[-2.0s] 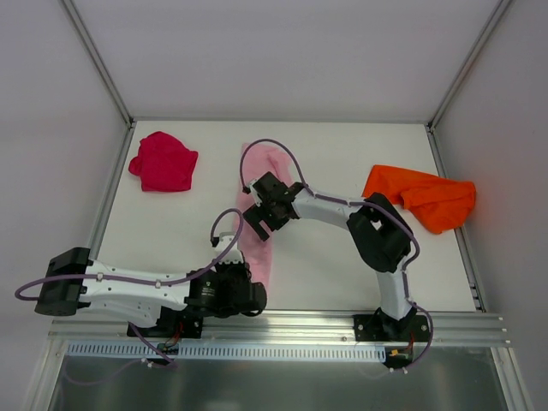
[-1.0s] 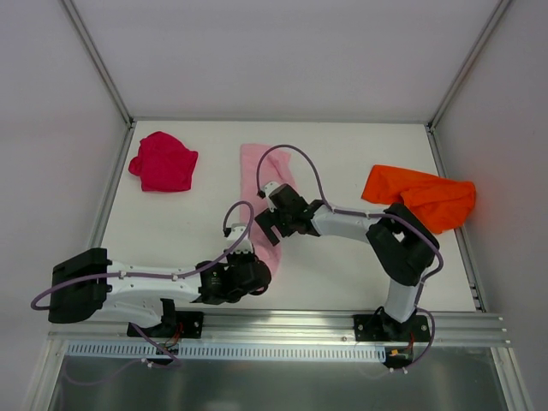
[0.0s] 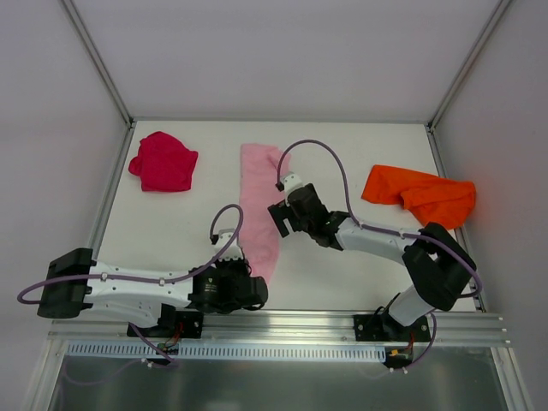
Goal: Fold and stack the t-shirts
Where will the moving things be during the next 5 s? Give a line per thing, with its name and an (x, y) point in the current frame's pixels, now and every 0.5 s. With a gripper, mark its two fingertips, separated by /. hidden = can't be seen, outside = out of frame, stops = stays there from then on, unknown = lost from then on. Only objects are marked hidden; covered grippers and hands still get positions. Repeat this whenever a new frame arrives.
pink t-shirt: (262, 214) (264, 204) (265, 195) (266, 192) (266, 190) (266, 188) stops
robot's left gripper: (245, 260)/(246, 260) (249, 243)/(250, 242) (263, 220)/(264, 220) (258, 207)/(259, 206) (252, 194)/(253, 194) (241, 181)/(270, 171) (205, 207)/(231, 187) (173, 235)/(197, 211) (184, 240)/(208, 220) (181, 241)/(205, 221) (186, 243)/(210, 224)
robot's right gripper: (280, 221)/(304, 207) (302, 226)/(330, 215) (308, 220)/(337, 211) (309, 219)/(339, 210) (307, 224)/(335, 214) (301, 231)/(328, 219) (268, 220)/(293, 205) (266, 228)/(288, 214) (250, 230)/(270, 215) (249, 235)/(269, 219) (254, 228)/(275, 211)

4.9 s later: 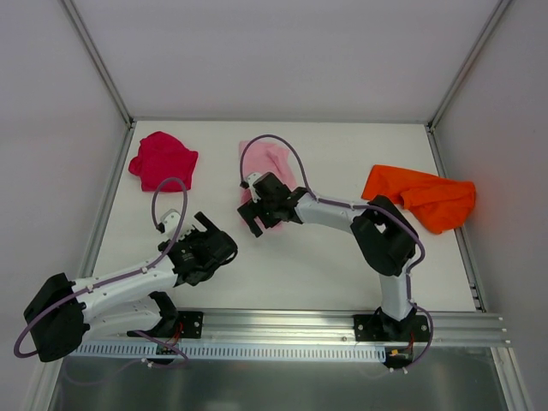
robot's left gripper: (184, 244)/(208, 224) (191, 244)/(215, 226) (189, 247)/(213, 229) (187, 249)/(212, 231) stops
robot's right gripper: (253, 230)/(273, 214) (251, 216)/(272, 198) (258, 200)/(280, 181) (272, 176)/(295, 158) (268, 195)/(290, 176) (256, 234)/(272, 216) (255, 231)/(271, 214) (267, 230)/(285, 212) (259, 207)/(280, 191) (249, 190)/(271, 175) (254, 209)/(275, 193)

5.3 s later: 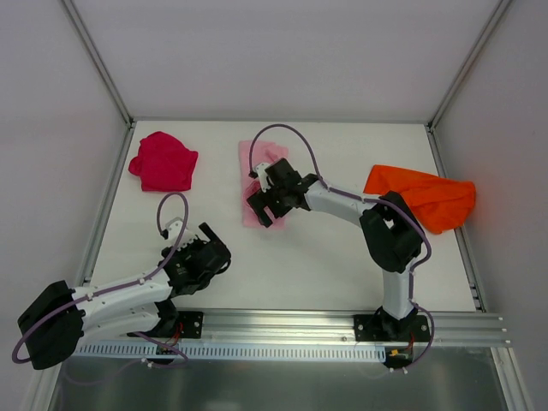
robot's left gripper: (189, 251)/(214, 235) (191, 251)/(216, 235) (191, 251)/(216, 235) (191, 251)/(216, 236) (192, 251)/(218, 236) (192, 254)/(217, 239) (191, 254)/(217, 239) (187, 252)/(211, 235) (178, 239)/(199, 220) (172, 236)/(192, 217) (175, 235)/(195, 216)
robot's right gripper: (261, 222)/(280, 206) (259, 228)/(275, 209) (249, 221)/(264, 201) (262, 210)/(263, 210) (268, 186)/(268, 186) (265, 183)/(279, 161) (266, 197)/(282, 173) (270, 211)/(287, 187) (267, 222)/(283, 198) (262, 231)/(276, 207) (250, 234)/(263, 209)

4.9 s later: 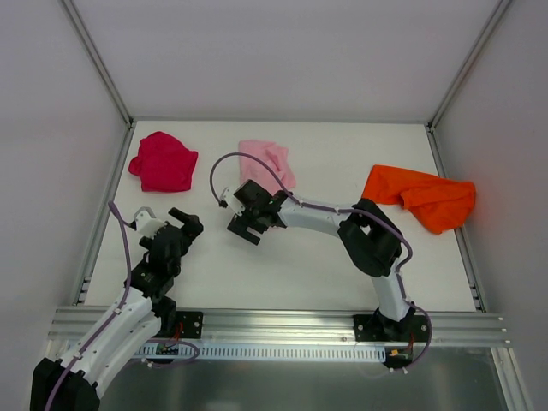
pink t-shirt: (265, 184) (265, 184) (267, 187) (263, 198) (256, 211) (251, 204) (246, 221) (247, 254) (256, 274) stops
robot's left gripper: (174, 235)/(194, 216) (175, 233)/(195, 215) (174, 233)/(194, 215) (175, 234)/(195, 216) (175, 234)/(195, 216) (175, 234)/(194, 216) (175, 236)/(195, 218) (177, 238)/(197, 220) (191, 234)/(212, 219) (215, 233)/(236, 226) (222, 243)/(243, 235)
robot's right gripper: (251, 236)/(264, 212) (254, 231)/(265, 208) (267, 222)/(267, 221) (268, 239)/(268, 239) (268, 225)/(268, 224) (261, 189)/(262, 189) (254, 206)/(254, 206) (260, 260)/(263, 226) (268, 256)/(279, 224) (269, 241)/(287, 215) (284, 227)/(310, 207)

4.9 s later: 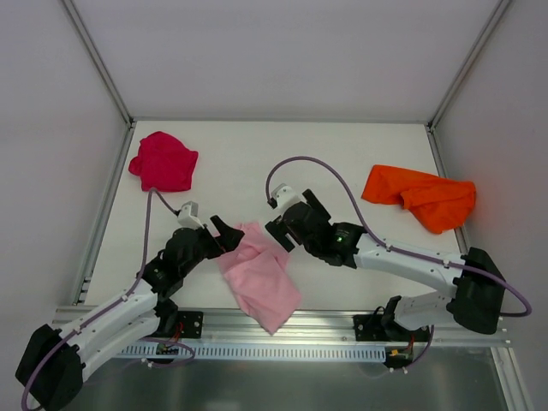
pink t-shirt: (259, 275) (259, 275) (257, 259) (256, 251) (256, 251) (256, 251) (257, 244) (258, 232) (259, 228) stops
robot's left gripper: (221, 239)/(242, 232) (224, 249)/(246, 239) (239, 224)/(262, 213) (241, 193)/(262, 180) (241, 186)/(266, 177) (238, 217)/(263, 210) (252, 211)/(276, 204) (252, 197)/(276, 190) (215, 188)/(241, 180) (189, 208)/(214, 196) (188, 211)/(214, 198)
robot's right gripper: (284, 231)/(308, 210) (288, 223)/(315, 204) (294, 220)/(323, 202) (286, 234)/(312, 213) (282, 247)/(306, 225) (281, 253)/(304, 230) (282, 254)/(304, 231) (281, 259)/(303, 235) (276, 261)/(295, 236) (253, 280)/(264, 251) (254, 290)/(264, 261)

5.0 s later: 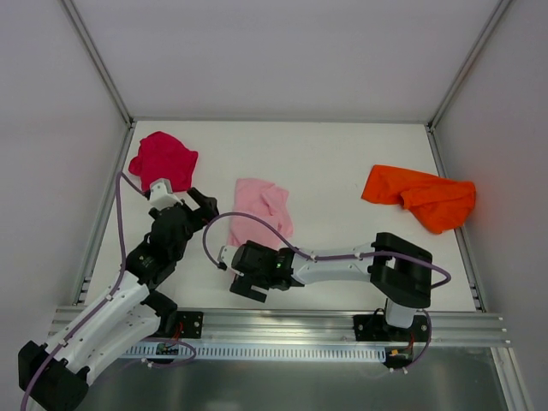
pink t-shirt: (259, 224) (259, 224) (260, 223) (258, 217) (255, 210) (253, 211) (251, 221) (248, 230) (250, 230) stops
robot's left gripper: (188, 211)/(214, 198) (188, 211)/(213, 199) (186, 213)/(212, 200) (179, 219)/(204, 203) (177, 220)/(201, 203) (179, 220)/(204, 204) (195, 219)/(220, 206) (215, 223)/(217, 222) (223, 228)/(224, 228) (239, 240)/(240, 240) (243, 241)/(244, 241)
robot's right gripper: (255, 290)/(264, 261) (256, 273)/(262, 255) (261, 259)/(262, 258) (267, 230)/(268, 229) (272, 208)/(273, 207) (269, 214)/(269, 212) (272, 239)/(272, 237) (267, 234)/(268, 233) (262, 233)/(263, 231) (259, 231)/(260, 229) (249, 212)/(257, 189)

